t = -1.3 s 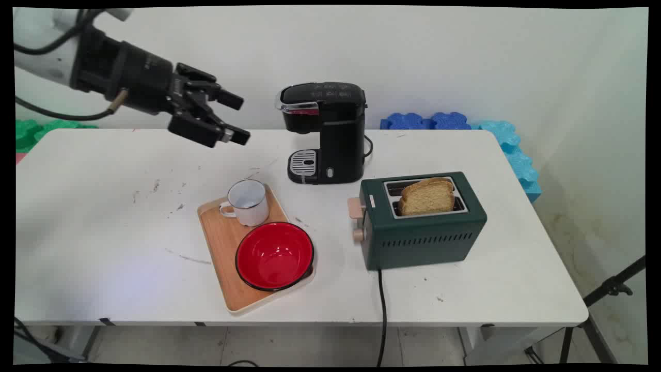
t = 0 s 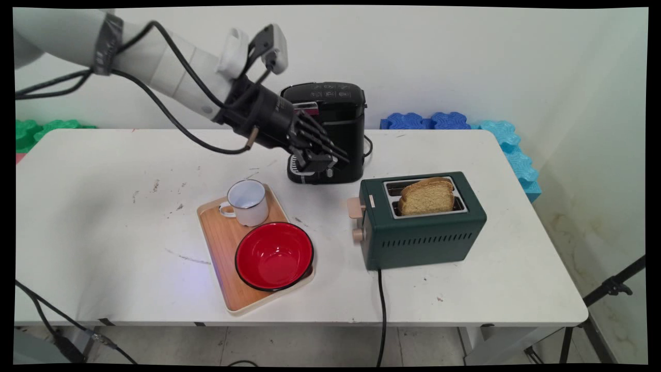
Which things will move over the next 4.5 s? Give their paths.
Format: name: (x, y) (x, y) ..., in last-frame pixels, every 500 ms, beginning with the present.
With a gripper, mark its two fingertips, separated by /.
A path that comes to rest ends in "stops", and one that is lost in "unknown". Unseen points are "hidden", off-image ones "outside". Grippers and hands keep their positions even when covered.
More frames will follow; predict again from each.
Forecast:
pink toaster lever: (354, 208) (354, 208) (354, 208) (354, 208) (355, 209) (355, 211) (355, 214) (355, 217) (355, 221) (355, 224)
black robot gripper: (334, 162)/(349, 159) (339, 183)/(348, 179) (344, 198)/(350, 193) (349, 202)/(355, 198) (353, 206)/(359, 202) (354, 208)/(360, 204) (355, 210)/(360, 205) (356, 212)/(361, 208) (356, 216)/(362, 212) (355, 219)/(360, 215)

